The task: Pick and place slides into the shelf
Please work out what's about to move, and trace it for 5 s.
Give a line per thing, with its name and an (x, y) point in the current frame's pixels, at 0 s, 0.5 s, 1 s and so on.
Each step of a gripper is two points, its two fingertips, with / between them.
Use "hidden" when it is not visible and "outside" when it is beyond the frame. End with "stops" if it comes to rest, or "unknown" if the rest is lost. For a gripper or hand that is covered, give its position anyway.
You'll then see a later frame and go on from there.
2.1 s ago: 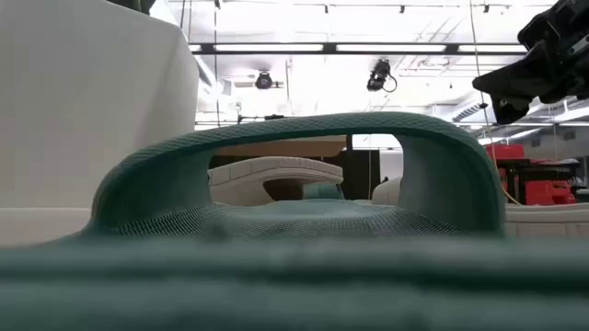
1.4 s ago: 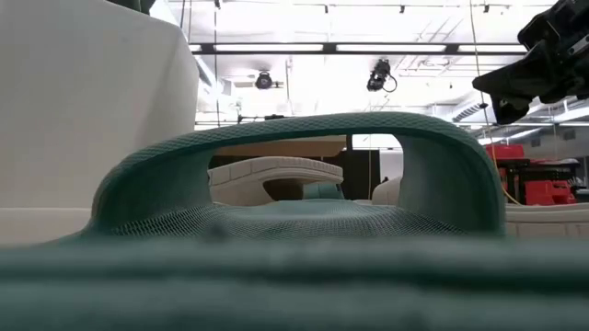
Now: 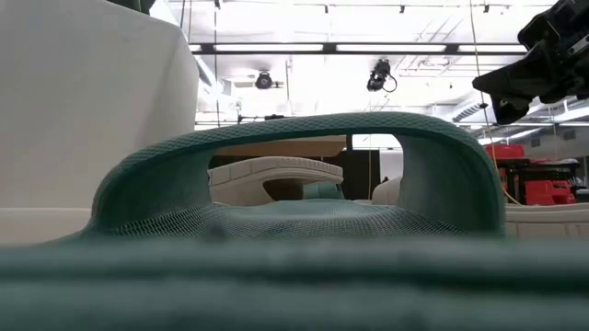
robot's left gripper: (168, 124)/(168, 122) (168, 124)/(168, 122) (168, 125)/(168, 122) (168, 124)/(168, 122) (168, 125)/(168, 122) (172, 102)/(172, 99) (173, 82)/(173, 79) (174, 86)/(174, 83) (175, 88)/(175, 86) stops
robot's right gripper: (474, 85)/(473, 86) (474, 85)/(473, 86) (474, 85)/(473, 86) (474, 85)/(473, 86) (474, 85)/(473, 86) (474, 85)/(473, 86) (474, 85)/(473, 86) (470, 76)/(469, 78) (459, 74)/(459, 77) (436, 78)/(443, 92) (423, 161)/(444, 172)

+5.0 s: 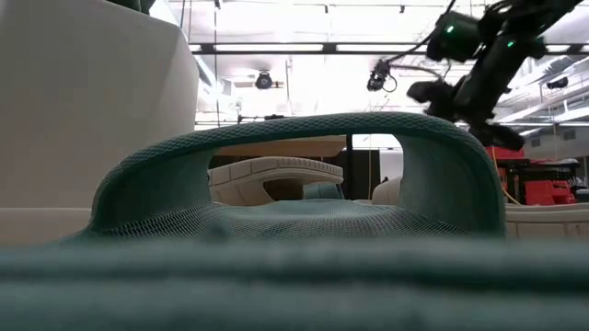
green slide sandal: (361, 199) (361, 199) (361, 199) (361, 199) (361, 199) (359, 188) (356, 160) (339, 109) (318, 52) (292, 14) (260, 7)
robot's left gripper: (175, 91)/(175, 86) (175, 96)/(175, 87) (175, 96)/(175, 86) (175, 97)/(175, 86) (175, 97)/(175, 87) (175, 97)/(175, 88) (174, 97)/(175, 88) (174, 98)/(175, 88) (171, 64)/(170, 56) (153, 44)/(153, 32) (163, 19)/outside
robot's right gripper: (423, 161)/(444, 172) (417, 184)/(450, 200) (398, 196)/(431, 216) (396, 197)/(424, 222) (404, 205)/(418, 218) (404, 197)/(409, 202) (418, 151)/(423, 157) (409, 83)/(412, 90) (367, 25)/(368, 31) (320, 32)/(321, 38) (292, 7)/(292, 14)

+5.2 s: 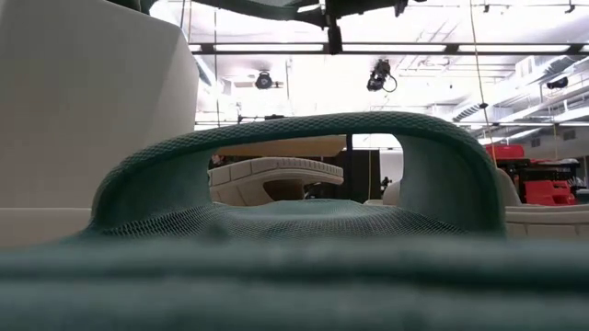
green slide sandal: (247, 4) (241, 3) (261, 1) (275, 0) (271, 1) hidden hidden hidden (251, 5) (236, 22) (229, 24)
robot's left gripper: outside outside outside outside outside outside outside outside outside outside (222, 7)/(222, 3)
robot's right gripper: (285, 6)/(286, 12) (282, 5)/(283, 11) outside outside/(301, 0) outside/(302, 2) outside outside outside outside outside outside

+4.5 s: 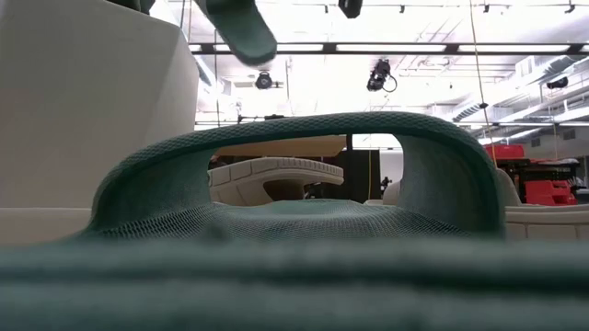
green slide sandal: (236, 22) (229, 24) (207, 81) (204, 62) (193, 73) (188, 85) (190, 80) (190, 76) (188, 86) (185, 96) (182, 105)
robot's left gripper: outside (222, 7)/(222, 3) (211, 70)/(212, 68) (215, 34)/(216, 31) (204, 54)/(205, 52) (203, 75)/(204, 73) (207, 68)/(208, 65) (208, 62)/(208, 59) (202, 81)/(203, 78) (207, 96)/(207, 93) (205, 98)/(205, 96)
robot's right gripper: outside outside outside outside outside outside outside outside outside outside outside/(317, 2)

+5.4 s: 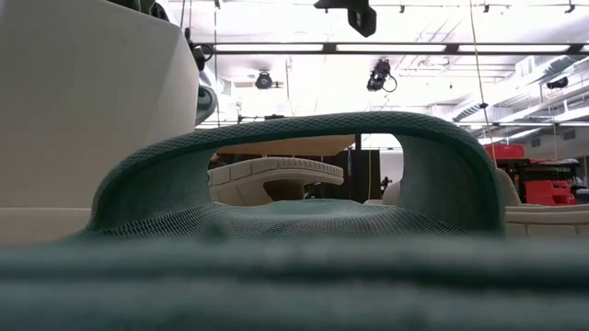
green slide sandal: (182, 108) (183, 123) (182, 128) (180, 132) stops
robot's left gripper: (203, 102)/(203, 100) (205, 120)/(206, 118) (203, 128)/(204, 126) (200, 131)/(204, 127) (199, 133)/(205, 127) (209, 119)/(212, 113) (218, 56)/(218, 56) (218, 14)/(218, 14) (235, 5)/(235, 5) (212, 28)/(212, 27) (187, 48)/(187, 47)
robot's right gripper: outside/(315, 6) outside/(315, 6) outside/(315, 6) outside/(316, 6) outside/(316, 6) (324, 3)/(325, 13) outside/(356, 1) outside outside (426, 24)/(428, 36) (428, 46)/(429, 60)

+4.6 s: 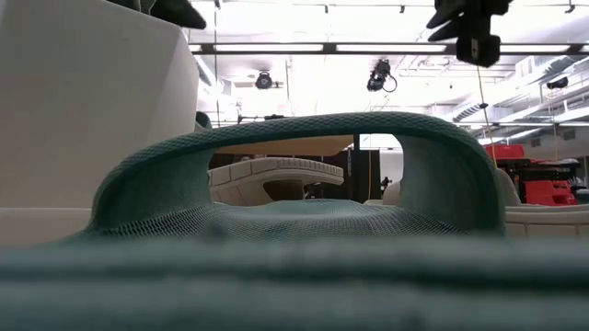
robot's left gripper: (206, 34)/(206, 33) (183, 48)/(183, 47) (165, 16)/(165, 16) (134, 45)/(133, 44) (122, 44)/(121, 43) (120, 44)/(120, 44) (121, 44)/(120, 42) (121, 45)/(119, 42) (119, 40)/(117, 38) (121, 36)/(119, 35) (120, 33)/(120, 32)
robot's right gripper: (429, 30)/(430, 42) (423, 50)/(424, 64) (405, 45)/(406, 61) (396, 77)/(398, 89) (381, 57)/(383, 69) (398, 30)/(392, 62) (421, 36)/(400, 99) (397, 71)/(376, 138) (387, 77)/(369, 146) (351, 62)/(341, 133) (264, 86)/(263, 176)

